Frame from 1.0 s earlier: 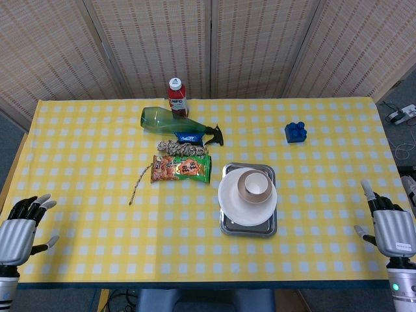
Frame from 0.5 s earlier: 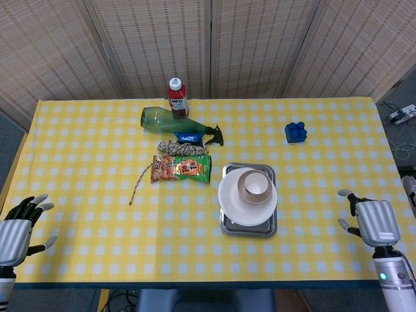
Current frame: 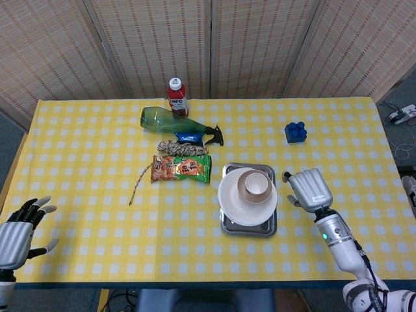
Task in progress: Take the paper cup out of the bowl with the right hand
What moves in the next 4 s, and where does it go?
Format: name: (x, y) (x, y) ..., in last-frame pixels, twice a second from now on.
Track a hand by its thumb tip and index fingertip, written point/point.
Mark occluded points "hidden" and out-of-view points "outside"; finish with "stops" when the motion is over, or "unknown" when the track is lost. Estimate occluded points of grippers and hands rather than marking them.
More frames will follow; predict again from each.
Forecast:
white paper cup: (256, 184) (256, 184) (255, 184) (250, 180) (218, 183) (201, 198) stops
left robot hand: (58, 239)/(57, 207) (54, 239)/(51, 207) (52, 239)/(49, 206) (51, 239)/(48, 206) (48, 239)/(45, 206) (42, 238)/(36, 205) (43, 240)/(39, 207) (44, 240)/(40, 208) (46, 240)/(43, 209)
right robot hand: (288, 196)/(284, 178) (273, 203)/(263, 181) (259, 198)/(254, 183) (256, 197)/(250, 183) (226, 200)/(218, 186) (213, 214)/(202, 198) (213, 214)/(200, 201) (212, 209)/(199, 192) (267, 206)/(258, 184)

